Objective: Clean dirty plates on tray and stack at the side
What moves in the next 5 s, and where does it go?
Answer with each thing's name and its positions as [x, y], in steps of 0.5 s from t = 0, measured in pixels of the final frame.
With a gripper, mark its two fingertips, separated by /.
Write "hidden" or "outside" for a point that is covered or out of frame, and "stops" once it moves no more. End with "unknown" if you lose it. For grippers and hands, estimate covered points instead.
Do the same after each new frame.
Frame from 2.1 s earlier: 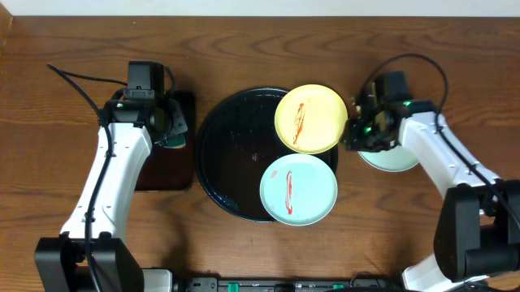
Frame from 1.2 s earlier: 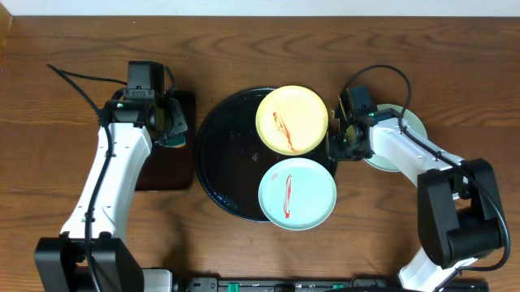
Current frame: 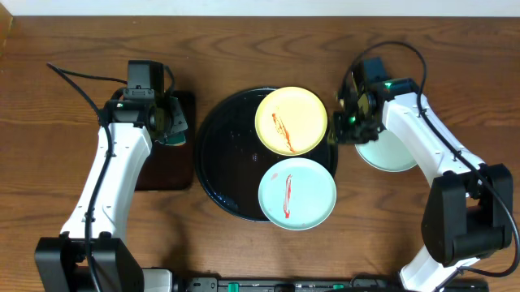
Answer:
yellow plate: [291, 121] [288, 123] [270, 133] [245, 140] [245, 140] [245, 138] [250, 128] [251, 127] [253, 130] stops
light blue plate: [297, 194] [297, 195] [294, 200] [294, 200] [294, 200] [294, 200] [263, 203] [258, 204] [268, 205] stops
green and yellow sponge: [172, 131] [172, 131] [172, 131] [174, 131] [178, 130] [195, 129] [223, 124] [235, 117] [240, 138] [250, 121] [248, 118]
robot's left gripper: [169, 121]/[171, 121] [169, 121]/[171, 120] [169, 121]/[171, 120] [169, 121]/[171, 120] [176, 120]/[178, 120] [193, 118]/[195, 118] [222, 118]/[224, 118] [233, 106]/[235, 105] [240, 134]/[242, 134] [255, 112]/[257, 112] [233, 102]/[235, 102]
robot's right gripper: [330, 140]/[341, 141] [317, 129]/[322, 129] [302, 128]/[302, 128] [268, 135]/[284, 134] [271, 115]/[281, 112] [274, 122]/[274, 122] [285, 130]/[285, 130] stops

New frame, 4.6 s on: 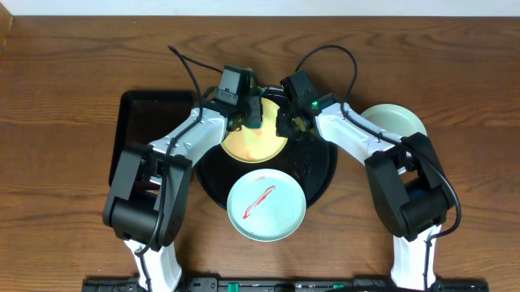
yellow plate: [253, 131] [253, 131] [254, 131] [254, 132] [254, 133] [255, 131] [259, 127] [286, 111] [306, 97] [311, 93] [309, 116]
light blue plate: [266, 205] [268, 205] [270, 205] [274, 205] [276, 205] [268, 205] [265, 205] [254, 204] stops
green and yellow sponge: [251, 118] [248, 118] [247, 122] [249, 132] [250, 138] [247, 129] [230, 118] stops
robot's left gripper: [253, 108]/[255, 108] [234, 104]/[236, 104] [257, 114]/[259, 114] [235, 115]/[237, 116] [260, 138]/[262, 138] [239, 124]/[241, 124] [228, 107]/[231, 107] [232, 109]/[234, 109] stops
robot's right gripper: [288, 129]/[288, 129] [288, 129]/[288, 129] [288, 128]/[288, 128] [288, 128]/[288, 128] [288, 128]/[288, 128] [289, 129]/[289, 129] [290, 130]/[290, 130] [323, 103]/[323, 103] [329, 96]/[329, 96] [333, 92]/[333, 92] [337, 107]/[337, 107]

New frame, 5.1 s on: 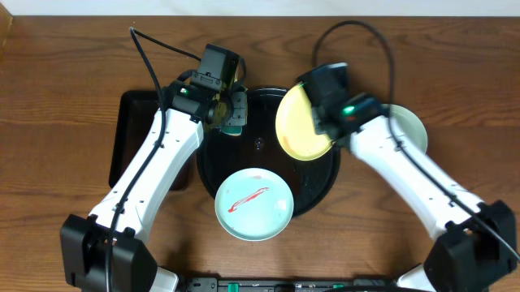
yellow plate: [309, 122] [336, 127] [362, 131] [389, 136] stops
light blue plate: [254, 204] [254, 204] [254, 204] [254, 204] [254, 204] [254, 204] [254, 204] [260, 182] [266, 161] [266, 158] [264, 153]
robot's right gripper: [340, 109]/[340, 109] [420, 121]/[420, 121] [425, 143]/[430, 145] [390, 116]/[407, 123] [310, 163]/[324, 165] [289, 197]/[304, 199] [291, 202]/[291, 202] [294, 165]/[294, 165] [302, 145]/[311, 144] [294, 162]/[307, 165] [294, 175]/[294, 175]

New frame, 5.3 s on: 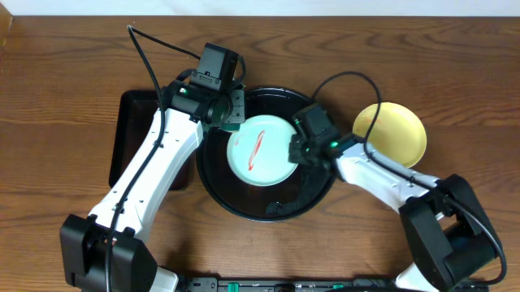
green and yellow sponge: [231, 119] [231, 126] [244, 134] [263, 148] [266, 138] [258, 134] [260, 144] [268, 154] [259, 140] [264, 161] [271, 139]
robot's left gripper: [230, 106]/[232, 106] [230, 113]/[232, 113] [244, 119]/[246, 120] [262, 143]/[264, 143] [281, 131]/[283, 132] [261, 121]/[263, 122] [258, 161]/[259, 162] [274, 151]/[276, 152] [254, 133]/[256, 134] [269, 159]/[271, 159] [272, 133]/[274, 134]
robot's right gripper: [298, 150]/[298, 150] [302, 149]/[310, 151] [304, 151]/[304, 151] stops

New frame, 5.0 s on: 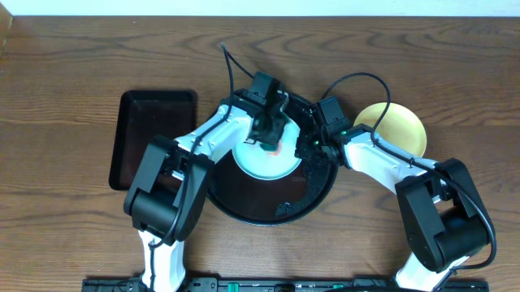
light blue plate: [267, 146] [267, 146] [285, 148] [300, 135] [313, 112] [317, 130] [336, 136] [392, 135] stops
green and yellow sponge: [271, 139] [236, 148] [221, 129] [227, 131] [227, 131] [227, 131] [227, 131] [227, 131] [171, 127] [154, 136] [161, 144]
robot's left gripper: [272, 133]/[274, 134] [233, 140]/[235, 141] [214, 110]/[217, 110] [229, 118]/[231, 118] [230, 118]/[233, 118] [231, 118]/[233, 118] [231, 118]/[233, 118] [229, 119]/[232, 119] [174, 114]/[177, 114] [152, 129]/[157, 128] [145, 141]/[172, 136]
robot's right gripper: [302, 151]/[302, 151] [301, 151]/[301, 151] [315, 152]/[315, 152] [332, 129]/[332, 129] [342, 123]/[342, 123] [345, 132]/[345, 132] [376, 136]/[376, 136] [430, 143]/[430, 143] [411, 137]/[438, 150] [377, 115]/[412, 126] [368, 121]/[403, 129]

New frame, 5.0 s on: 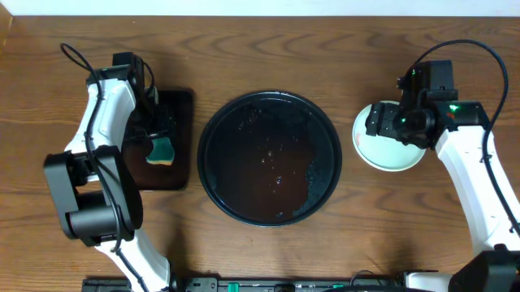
robot's left gripper: [145, 141]/[172, 136] [137, 110]/[167, 104] [137, 110]/[167, 104] [137, 110]/[167, 104] [137, 110]/[167, 104] [137, 110]/[167, 104] [137, 110]/[167, 104] [130, 86]/[164, 82] [139, 142]/[175, 144] [153, 163]/[185, 167] [151, 164]/[185, 167]
robot's right gripper: [368, 121]/[403, 129] [387, 111]/[433, 117] [398, 124]/[448, 129] [413, 116]/[466, 120] [385, 161]/[431, 158] [379, 167]/[422, 165] stops

